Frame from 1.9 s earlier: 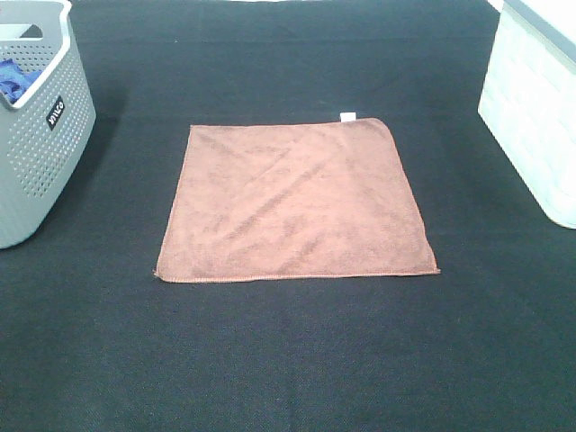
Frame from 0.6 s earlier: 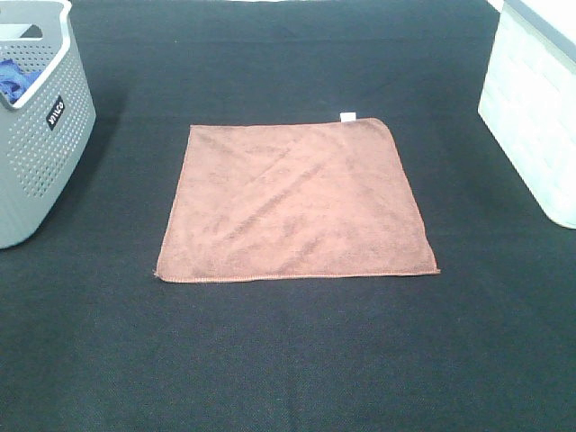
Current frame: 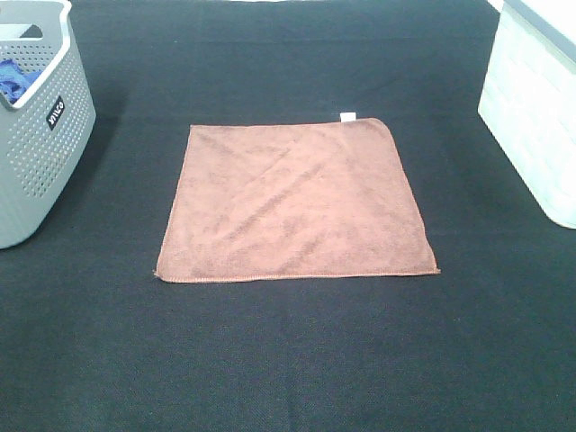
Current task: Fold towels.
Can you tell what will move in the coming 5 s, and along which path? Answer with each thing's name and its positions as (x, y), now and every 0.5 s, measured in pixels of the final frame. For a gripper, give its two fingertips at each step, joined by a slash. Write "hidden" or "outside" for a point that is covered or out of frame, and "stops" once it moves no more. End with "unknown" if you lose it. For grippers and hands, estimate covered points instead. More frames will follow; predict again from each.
left gripper: outside outside outside outside outside outside (84, 251)/(32, 276) (144, 238)/(103, 263) (192, 230)/(156, 256) (197, 230)/(161, 256) (214, 231)/(176, 257)
right gripper: outside outside outside outside outside outside (487, 218)/(549, 235) (437, 218)/(489, 237) (403, 222)/(447, 242) (399, 223)/(440, 246) (374, 225)/(419, 247)

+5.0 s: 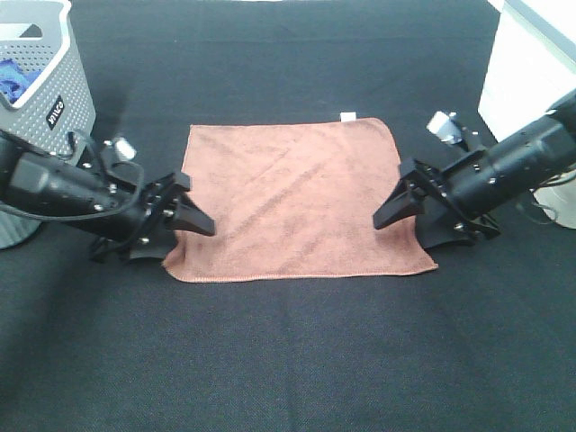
orange towel: (296, 203) (298, 203) (293, 220) (285, 256) (284, 223) (280, 186) (279, 182) (279, 184) stops
left gripper: (214, 231)/(176, 257) (206, 259)/(195, 266) (179, 285)/(174, 288) (152, 337)/(148, 342) (174, 247)/(169, 251) (170, 164)/(166, 168) (176, 157)/(171, 161) (186, 153)/(173, 159) (195, 155)/(155, 165) (187, 180)/(148, 190) (195, 188)/(179, 194)
right gripper: (374, 225)/(419, 247) (395, 242)/(405, 248) (406, 266)/(410, 271) (415, 308)/(420, 312) (408, 239)/(412, 242) (403, 147)/(410, 151) (394, 140)/(400, 144) (382, 139)/(394, 146) (373, 146)/(415, 164) (387, 164)/(436, 179) (387, 163)/(436, 178)

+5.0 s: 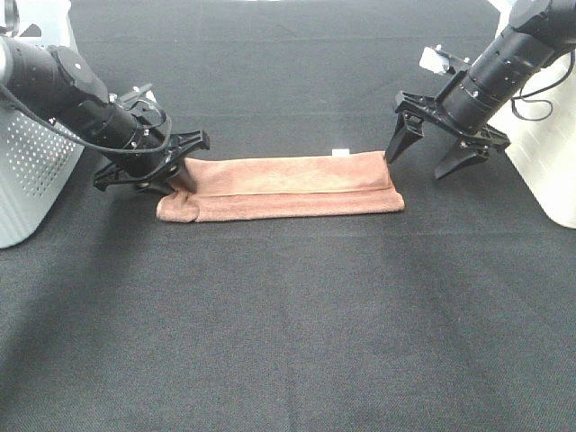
orange towel: (281, 187) (271, 183) (236, 165) (281, 172) (291, 182) (291, 181) (291, 181) (292, 181) (295, 180) stops
left gripper: (195, 188)/(179, 194) (176, 171)/(170, 174) (158, 103)/(152, 106) (279, 114)/(271, 119) (346, 129)/(316, 145) (308, 96)/(279, 111) (266, 85)/(240, 99) (261, 90)/(235, 104) (260, 92)/(234, 106) (254, 100)/(227, 112) outside
right gripper: (387, 163)/(436, 178) (388, 161)/(436, 176) (388, 161)/(436, 177) (388, 163)/(435, 179) (383, 159)/(430, 177) (343, 107)/(389, 140) (283, 94)/(324, 130) (281, 146)/(314, 176) (300, 146)/(333, 176) (331, 148)/(363, 176) outside

